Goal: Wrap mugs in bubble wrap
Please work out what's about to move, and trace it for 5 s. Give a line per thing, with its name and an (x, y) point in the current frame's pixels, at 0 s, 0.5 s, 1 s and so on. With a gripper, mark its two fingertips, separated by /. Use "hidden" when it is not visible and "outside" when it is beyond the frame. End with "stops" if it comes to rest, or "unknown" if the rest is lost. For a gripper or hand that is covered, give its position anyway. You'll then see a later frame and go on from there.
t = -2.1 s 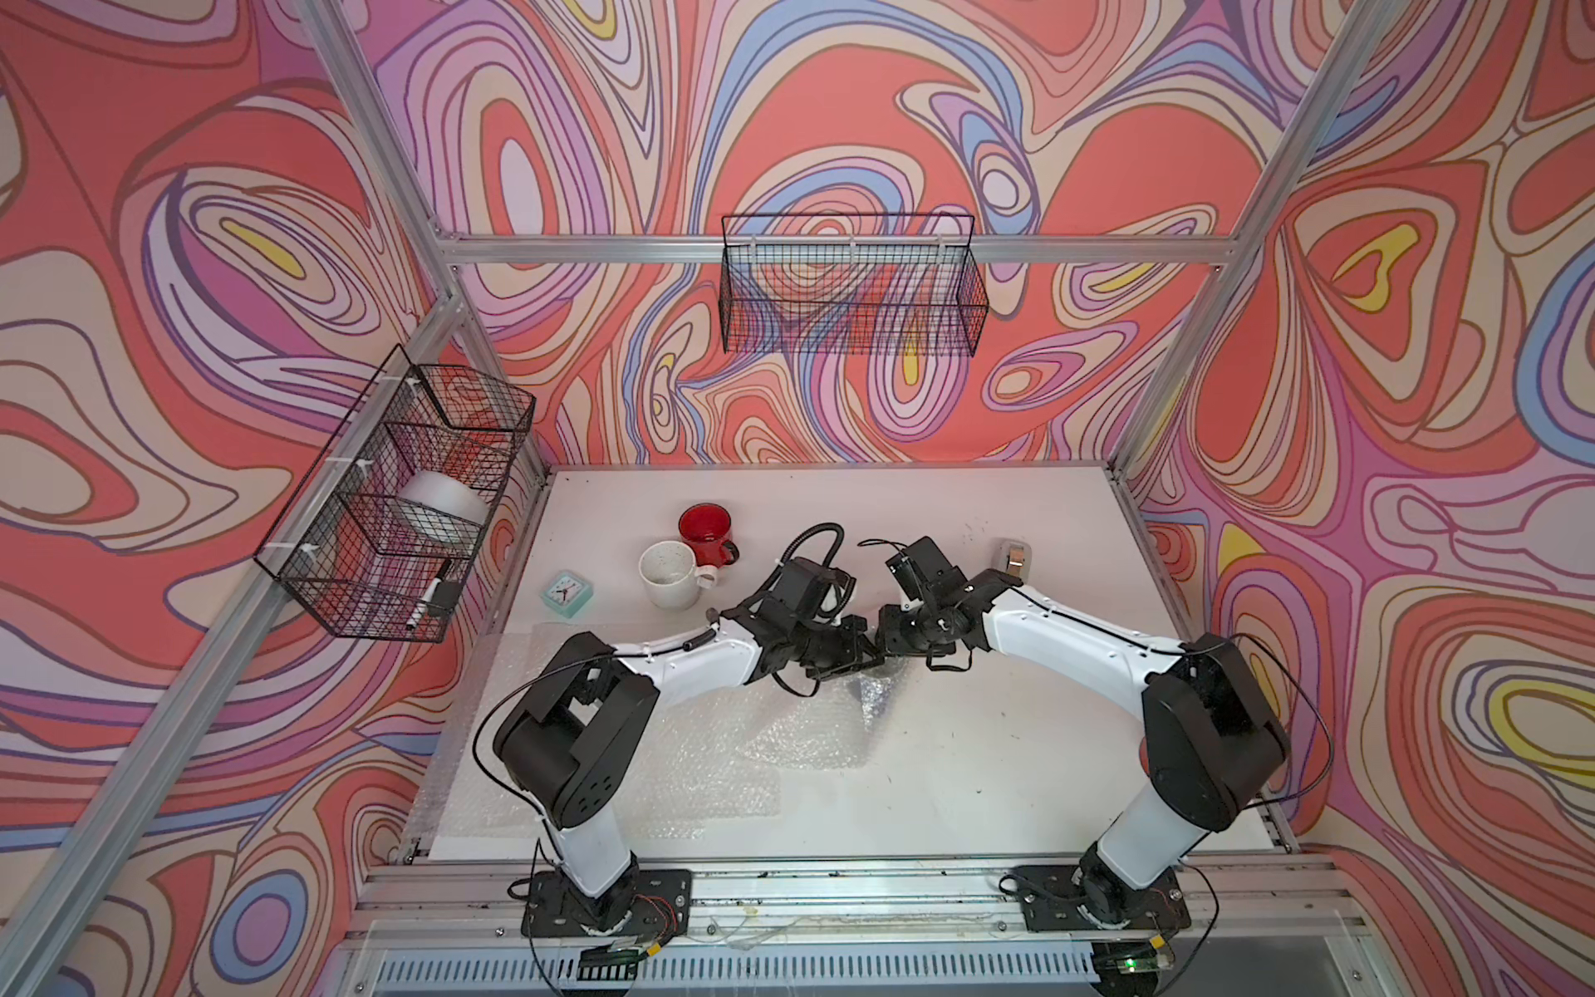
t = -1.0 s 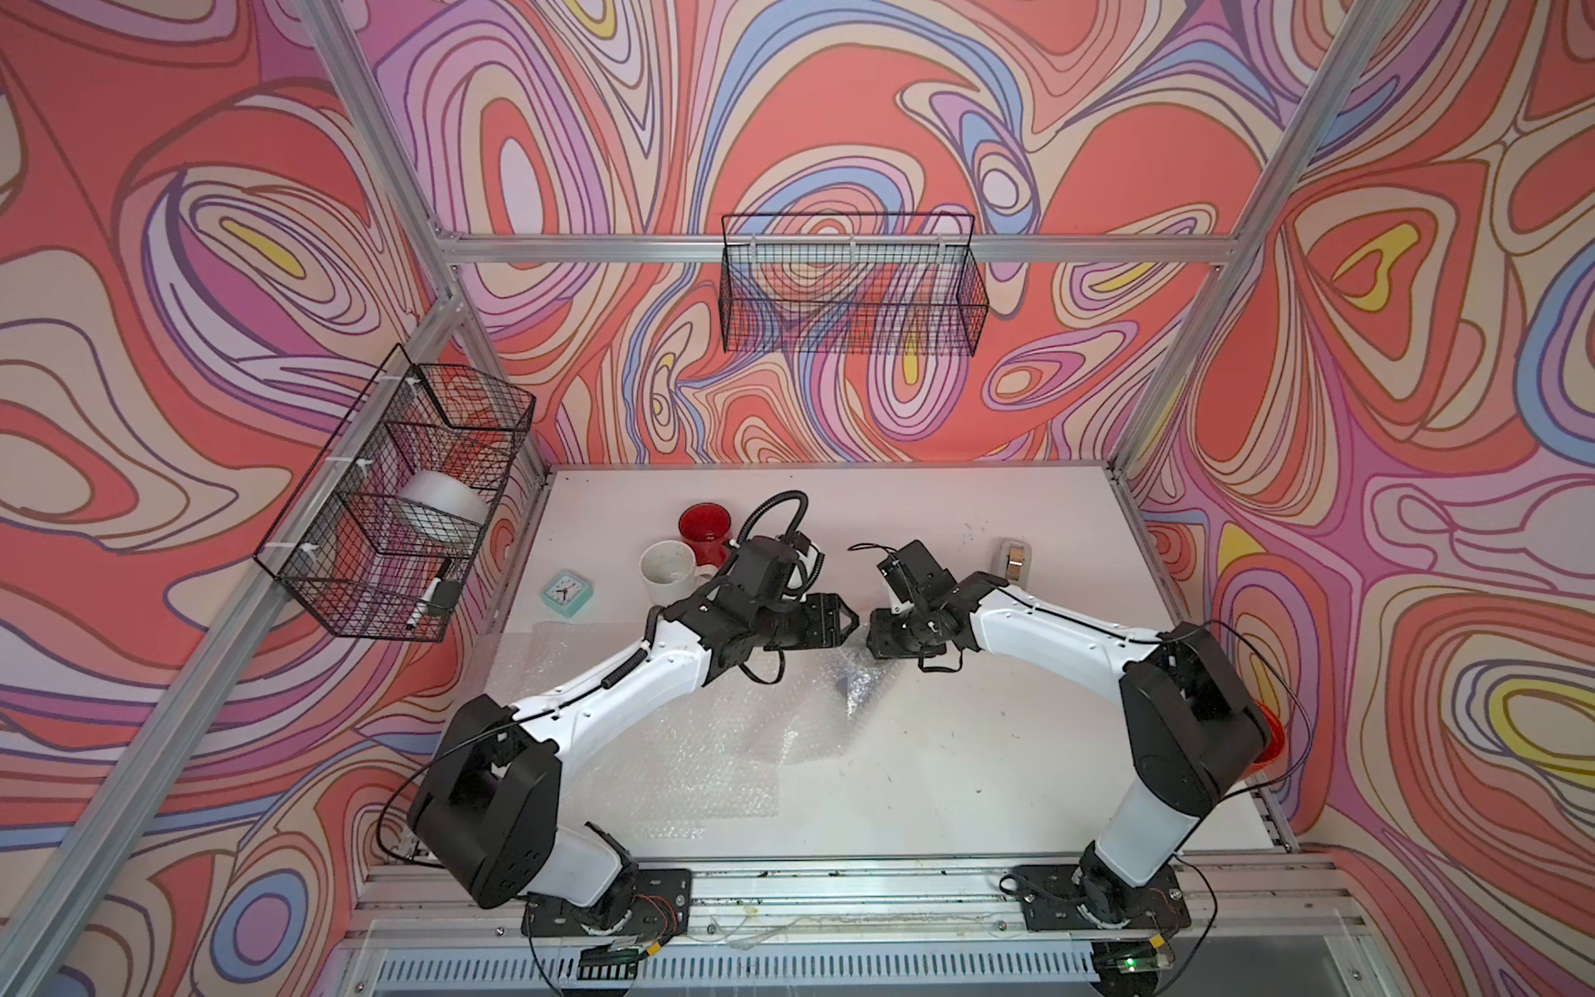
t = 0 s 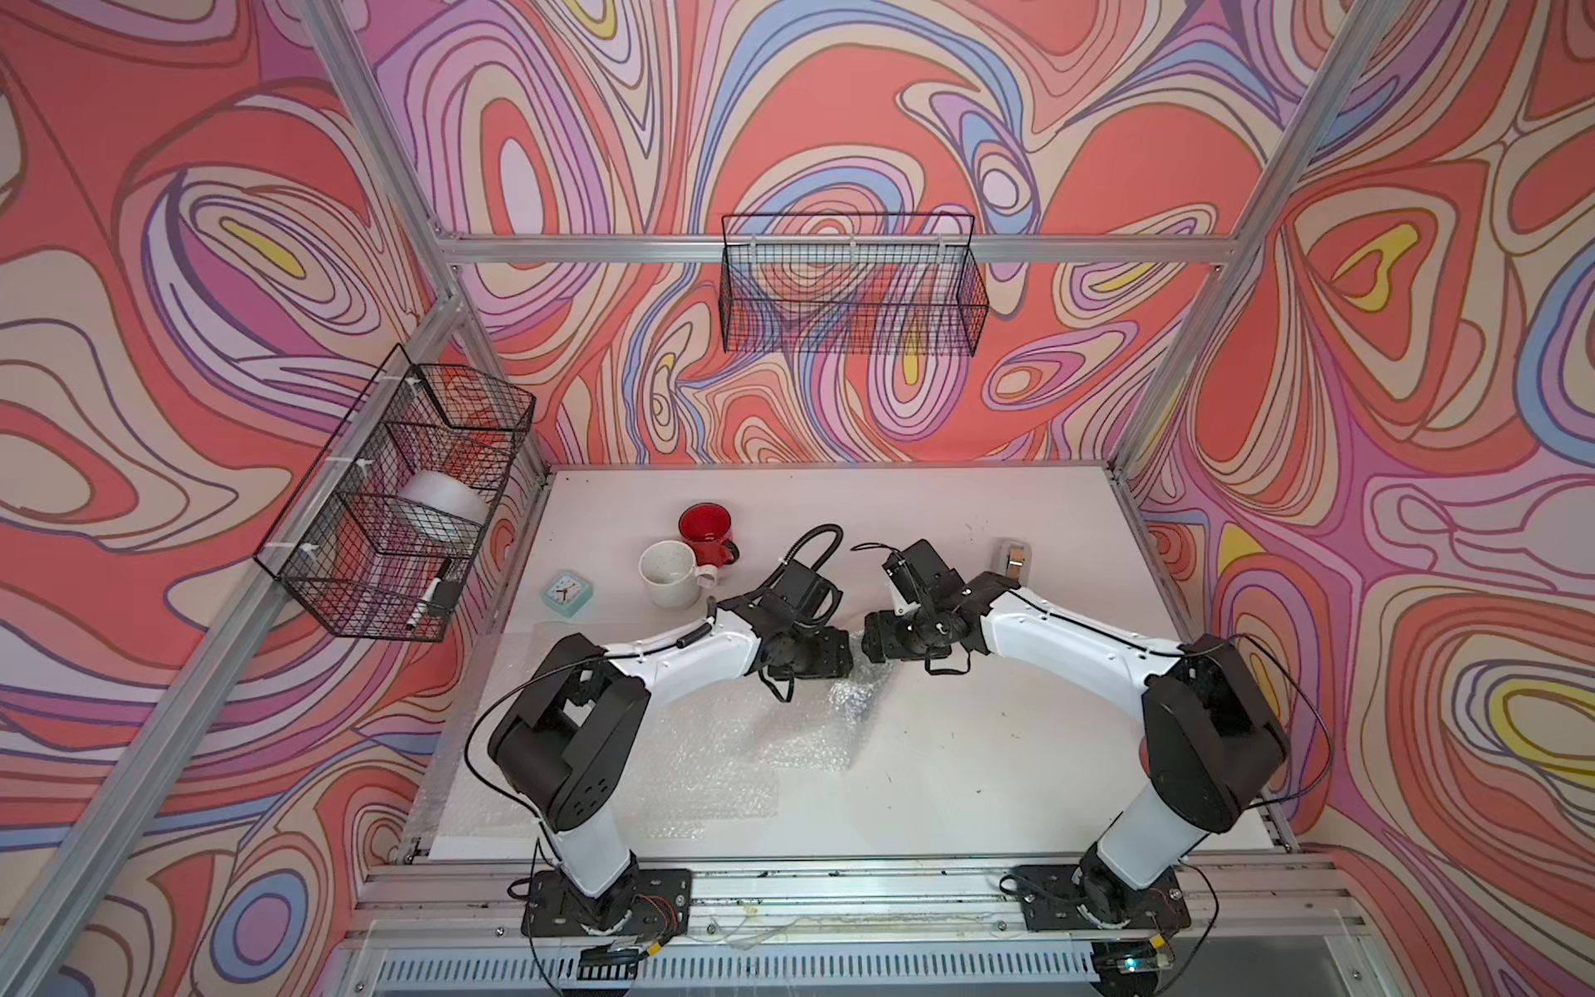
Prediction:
small bubble wrap sheet: (822, 708) (822, 708) (837, 693) (838, 692) (840, 691) (845, 687) (853, 682) (861, 676) stops
robot's left gripper: (813, 667)/(853, 666) (813, 665)/(853, 663) (744, 699)/(787, 691) (740, 727)/(779, 719) (758, 729)/(769, 726) (775, 693)/(775, 693) (836, 656)/(836, 656) (864, 635)/(864, 635) stops

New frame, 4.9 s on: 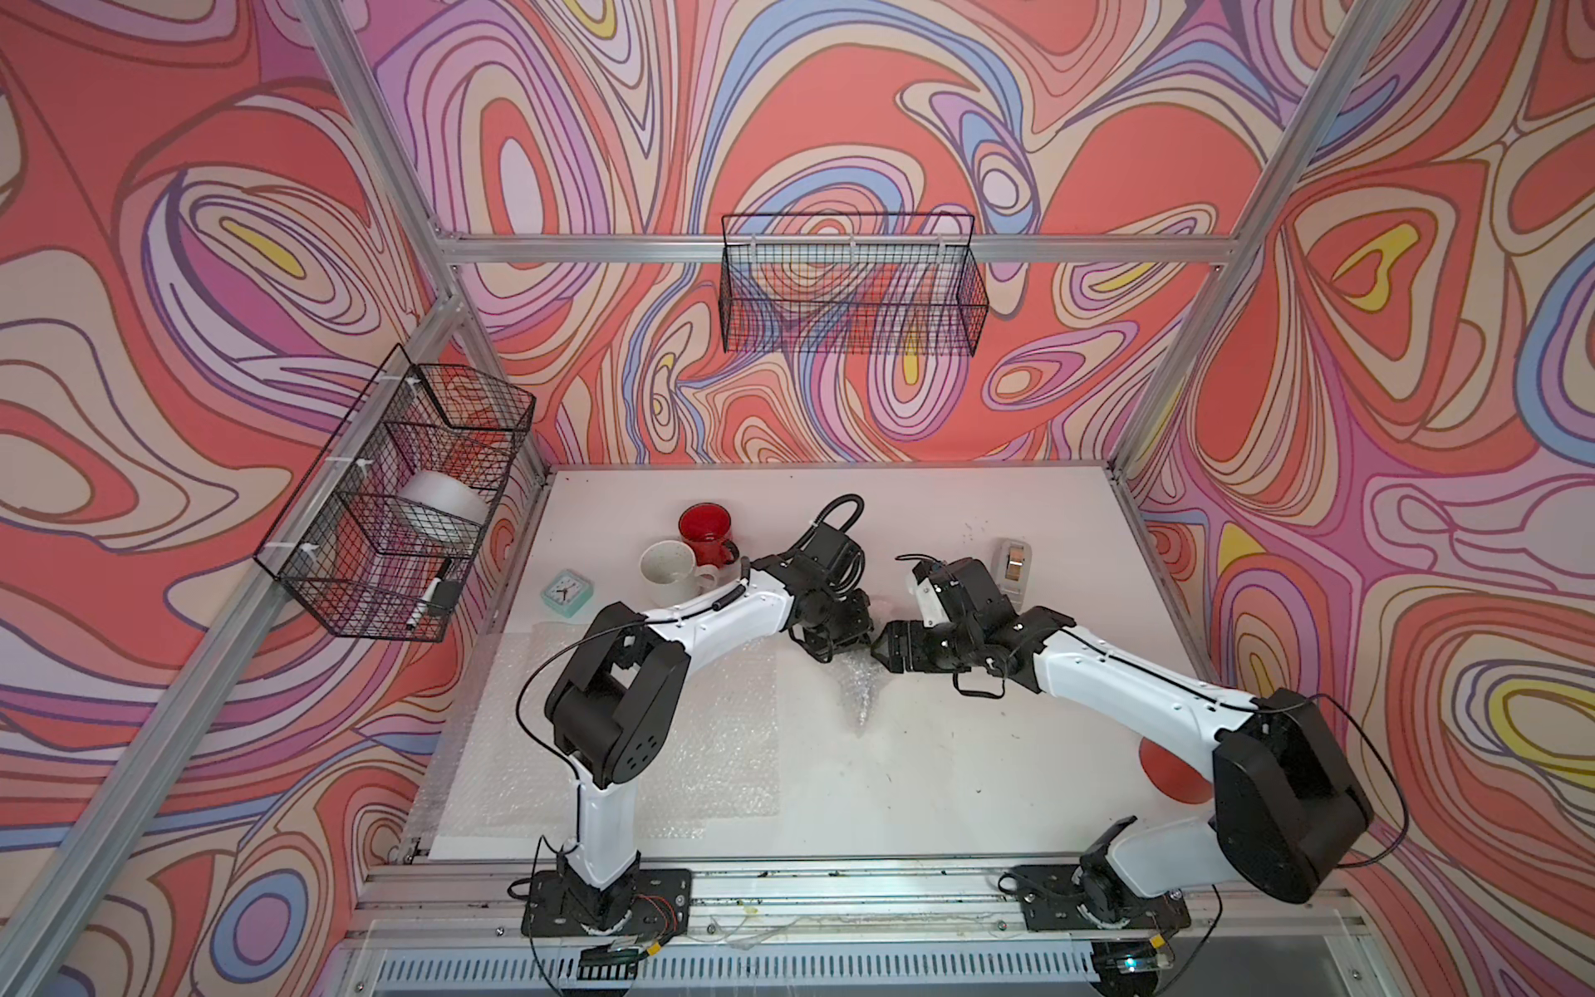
robot's left gripper: (870, 644)/(870, 644) (871, 643)/(871, 643) (838, 594)/(862, 586) (812, 629)/(841, 629) (819, 645)/(848, 646) (813, 655)/(856, 655) (831, 657)/(854, 655) (820, 658)/(845, 654) (817, 650)/(844, 646) stops
robot's right gripper: (872, 651)/(913, 652) (863, 657)/(900, 659) (865, 654)/(901, 656) (864, 654)/(900, 655) (864, 654)/(900, 655) (864, 655)/(900, 657) (857, 654)/(892, 654) (862, 608)/(903, 606) (1032, 565)/(1056, 587) (1021, 566)/(1033, 581) (1010, 569)/(1018, 581)

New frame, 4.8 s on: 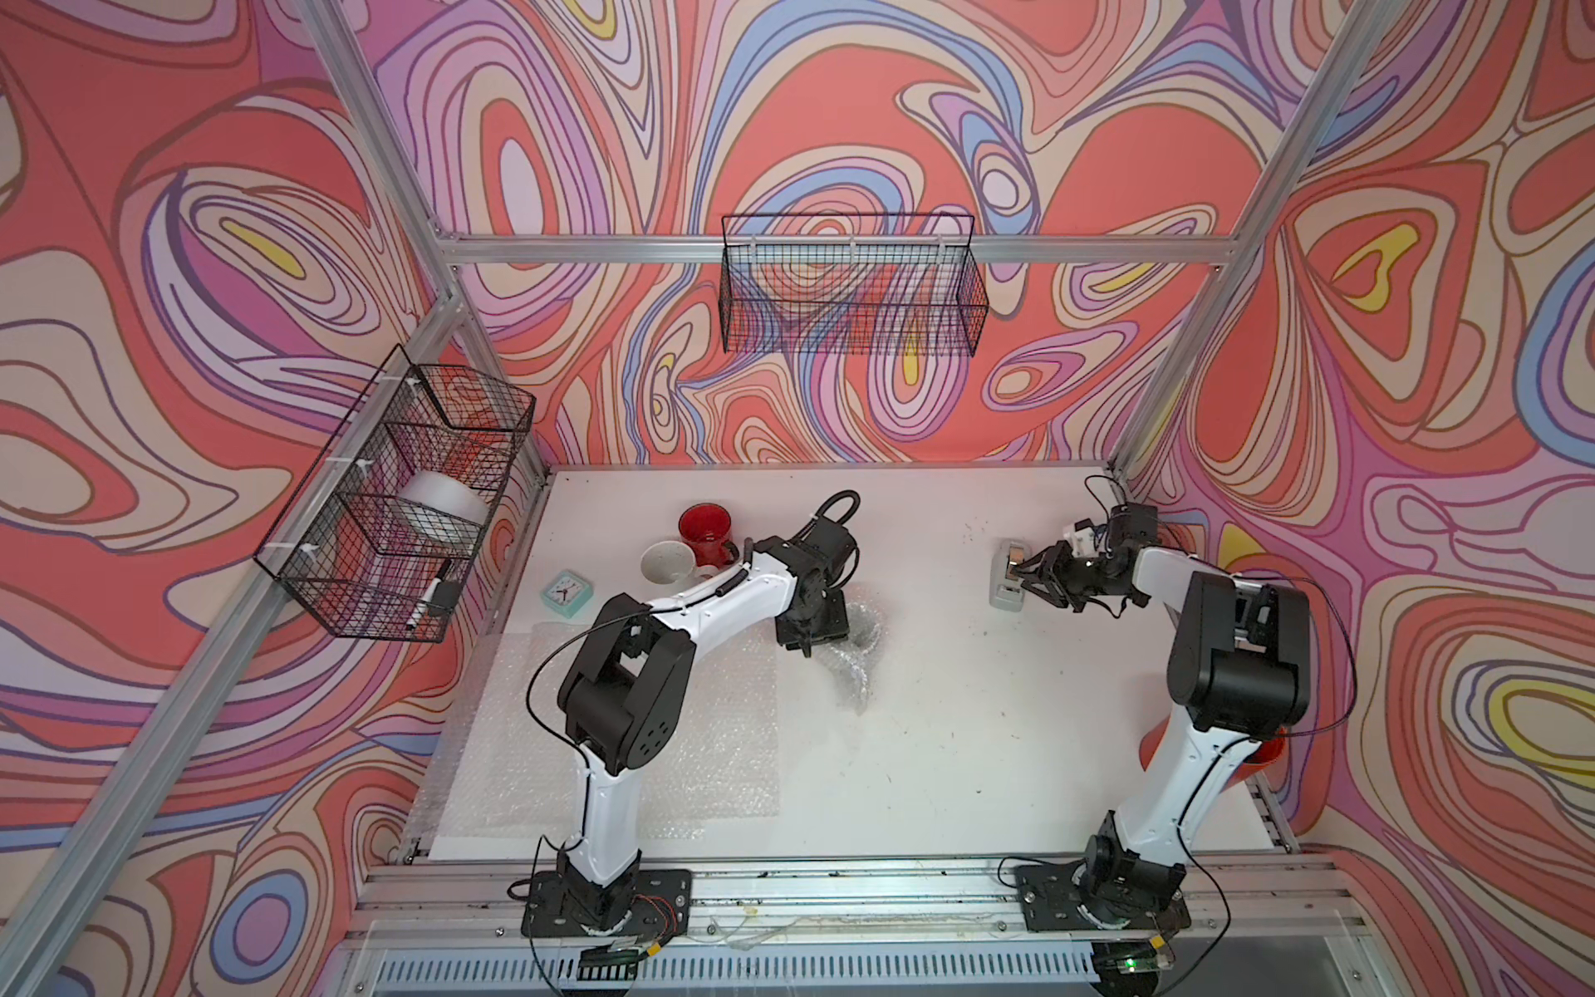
robot's right gripper: (1013, 570)/(1022, 584) (1009, 571)/(1014, 579) (1009, 579)/(1010, 580) (1012, 564)/(1012, 564) (1014, 575)/(1014, 576) (1008, 604)/(1009, 605) (1006, 623)/(1007, 624) (1008, 645)/(1009, 645) stops

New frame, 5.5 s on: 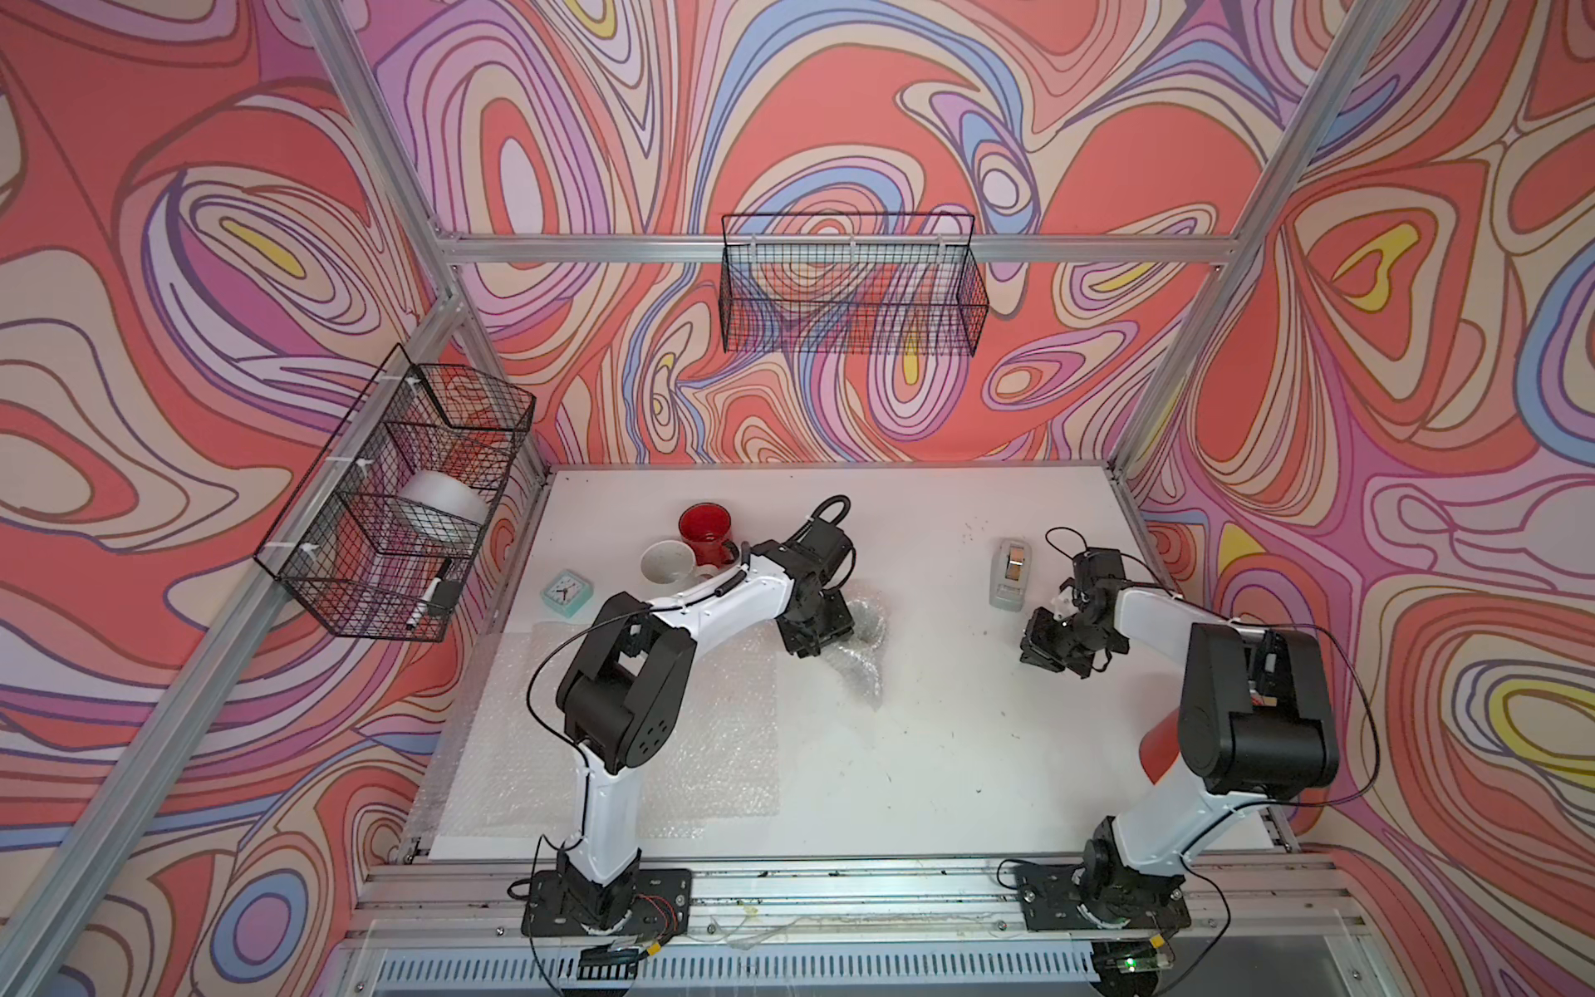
robot's right gripper: (1023, 659)/(1023, 660) (990, 603)/(991, 604) (901, 606)/(902, 606) (883, 582)/(883, 583) (875, 618)/(875, 618) (869, 633)/(870, 633) (866, 628)/(867, 628) (866, 642)/(867, 643) (865, 640)/(866, 640) (865, 633)/(878, 635) (876, 615)/(881, 616)

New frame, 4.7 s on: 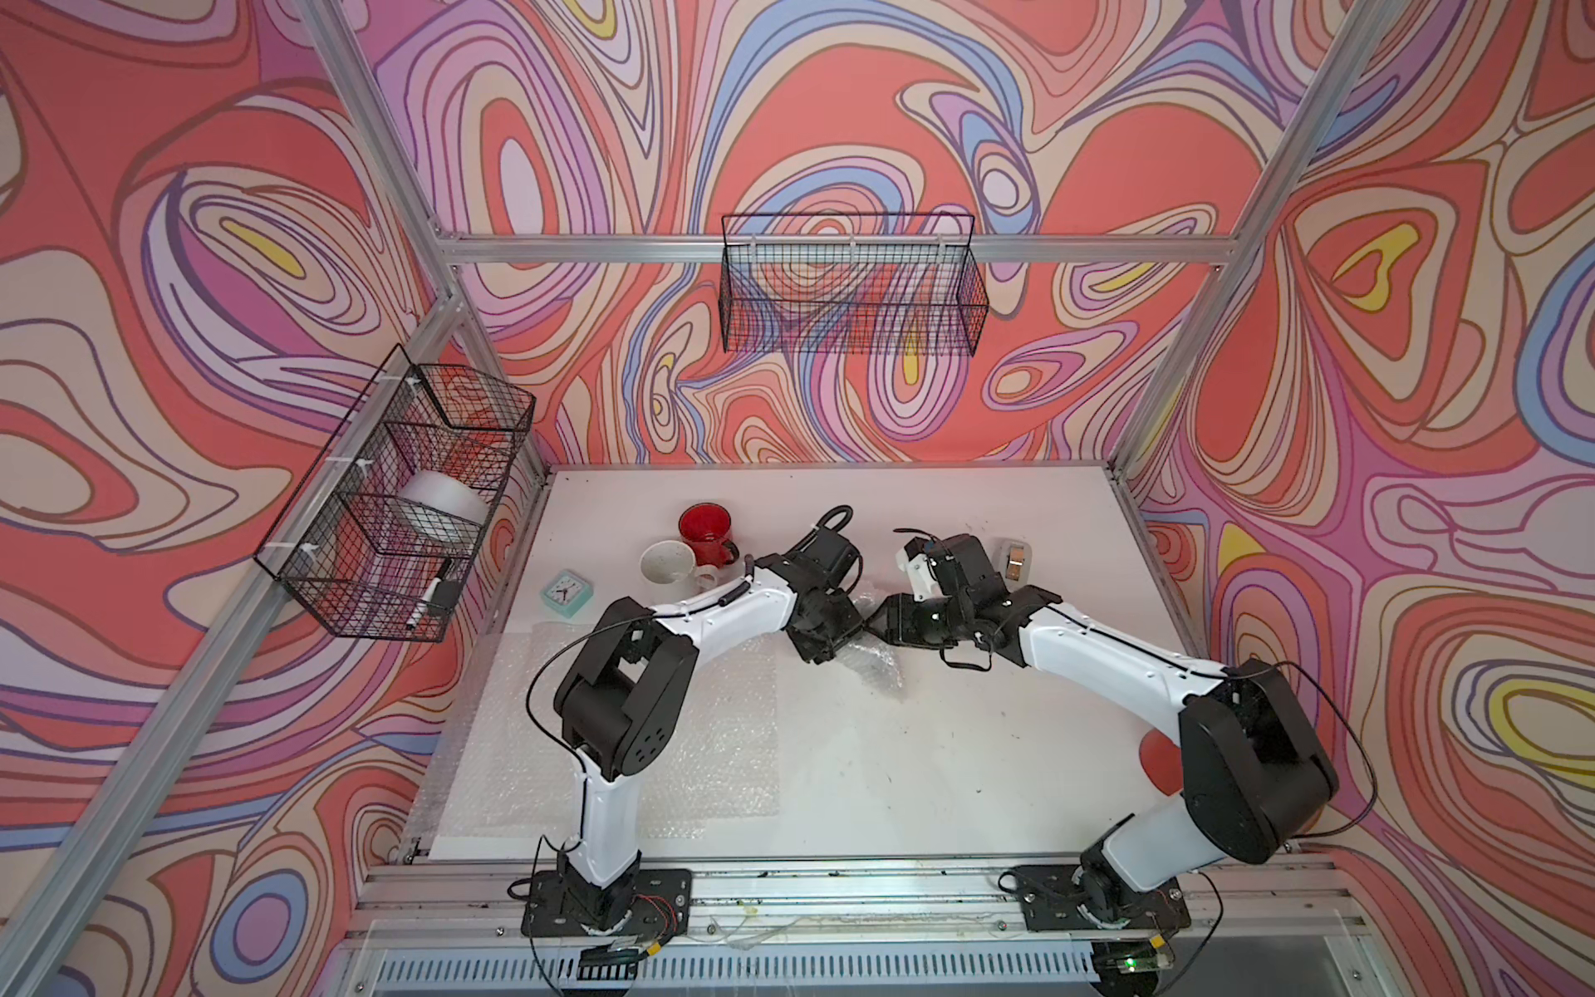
robot's right gripper: (865, 626)/(886, 629) (869, 605)/(870, 605) (865, 618)/(866, 618) (861, 597)/(861, 597) (862, 598)/(863, 598) (864, 584)/(864, 584) (863, 584)/(864, 584) (879, 570)/(881, 570) (870, 633)/(871, 633) (873, 638)/(874, 638) (866, 648)/(867, 648)

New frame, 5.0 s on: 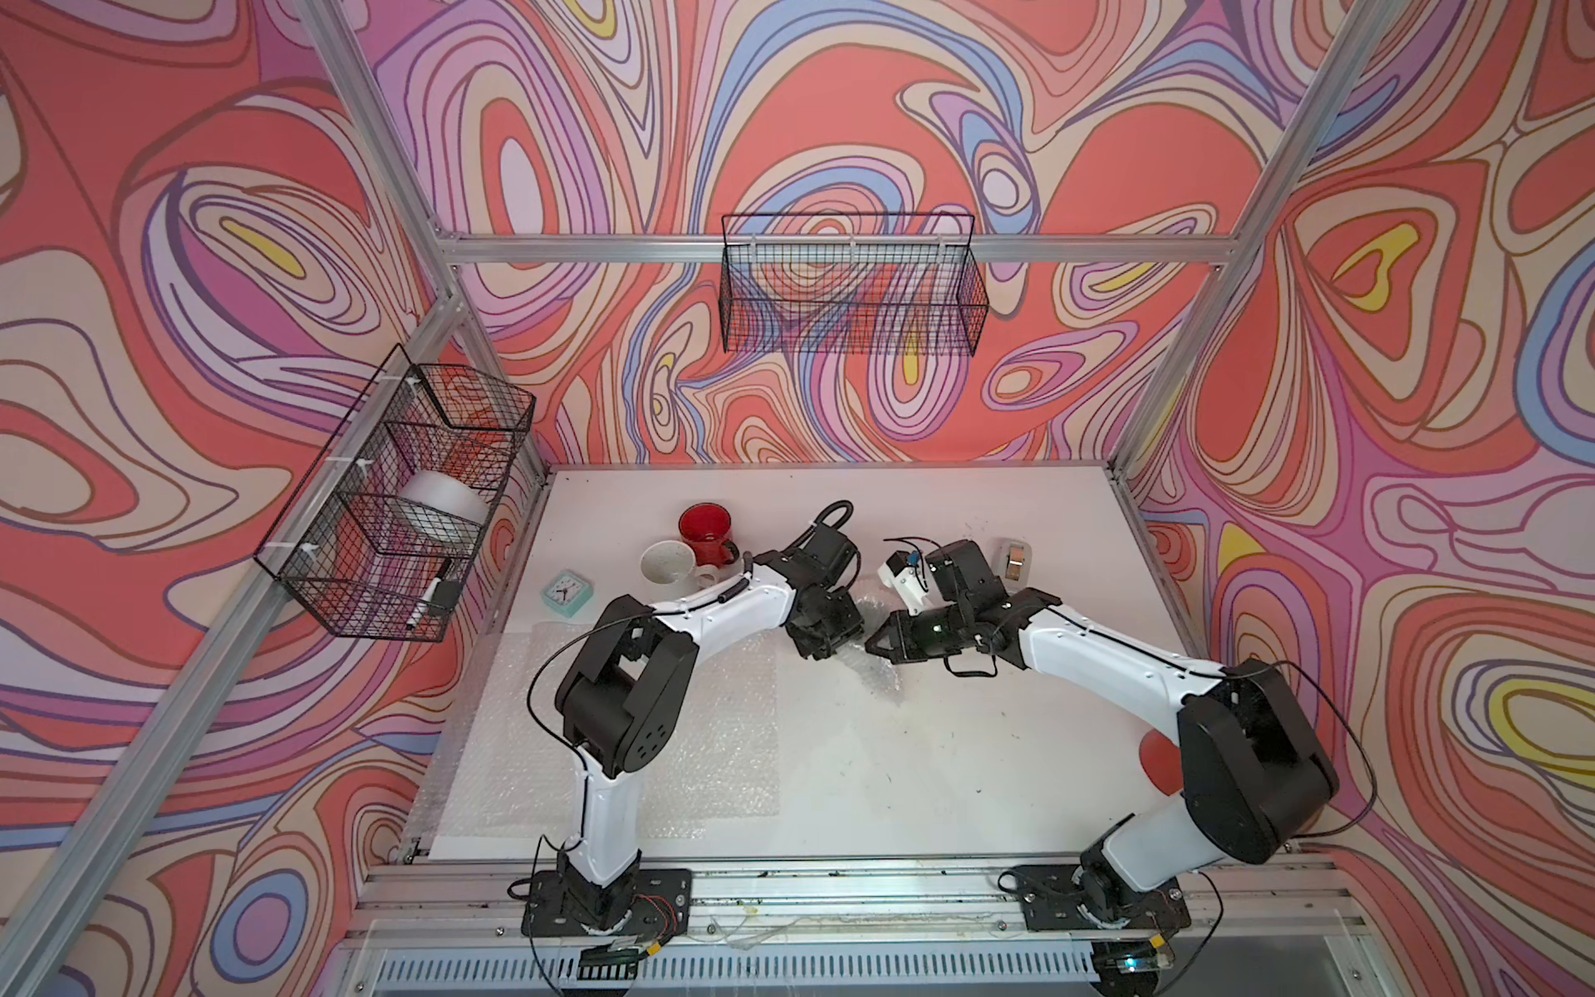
pale mug: (870, 626) (871, 623) (872, 621) (870, 617) (858, 593) (877, 540) (919, 508) stops
small bubble wrap sheet: (870, 643) (871, 638) (872, 633) (870, 628) (859, 602) (879, 547) (919, 514) stops
robot's left gripper: (841, 650)/(860, 638) (841, 650)/(860, 638) (844, 647)/(863, 636) (842, 643)/(866, 629) (798, 600)/(837, 576) (710, 602)/(769, 580) (673, 620)/(734, 596) (650, 675)/(687, 639) (660, 723)/(687, 686) stops
robot's right gripper: (866, 648)/(867, 648) (867, 654)/(868, 654) (872, 675)/(911, 665) (879, 673)/(894, 669) (878, 647)/(887, 645) (906, 568)/(915, 568) (902, 537)/(944, 537) (779, 635)/(798, 634) (777, 680)/(798, 682) (763, 664)/(785, 666) (744, 652)/(761, 654)

